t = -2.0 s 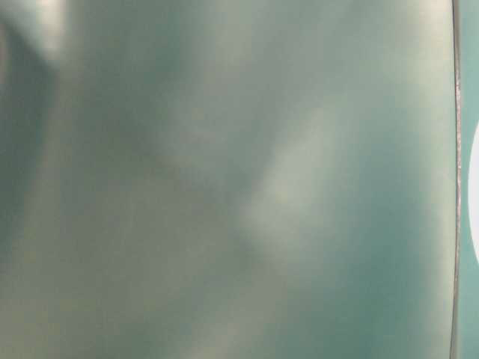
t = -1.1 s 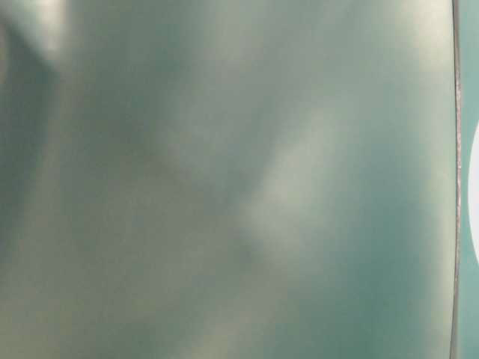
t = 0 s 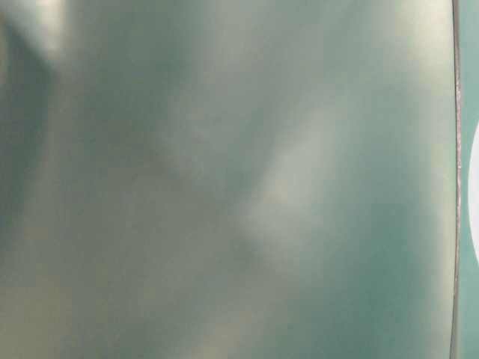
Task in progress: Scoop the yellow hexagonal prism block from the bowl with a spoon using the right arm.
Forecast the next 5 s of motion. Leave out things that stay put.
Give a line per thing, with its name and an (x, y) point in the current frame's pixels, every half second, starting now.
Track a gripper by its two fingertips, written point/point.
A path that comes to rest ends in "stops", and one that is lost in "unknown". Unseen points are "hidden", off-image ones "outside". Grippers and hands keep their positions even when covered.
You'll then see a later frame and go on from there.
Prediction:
red plastic spoon: hidden hidden hidden (466, 33) (449, 88) (461, 100) (456, 94) (451, 89) hidden hidden hidden
robot's right gripper: outside outside outside outside/(425, 11) (394, 51)/(394, 64) (428, 67)/(422, 79) (458, 71)/(447, 82) outside/(468, 101) outside/(477, 133) outside/(467, 168) (470, 182)/(454, 180)

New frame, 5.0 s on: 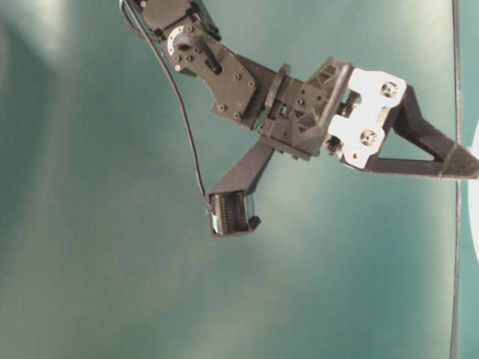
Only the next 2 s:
red plastic spoon: hidden (471, 183) (370, 169) (331, 148) (329, 150)
yellow hexagonal prism block: hidden hidden (363, 212) (324, 185) (322, 185)
robot's right gripper: (467, 183)/(451, 181) (445, 176)/(431, 174) (338, 128)/(336, 131) (300, 99)/(303, 103) (298, 100)/(302, 104)

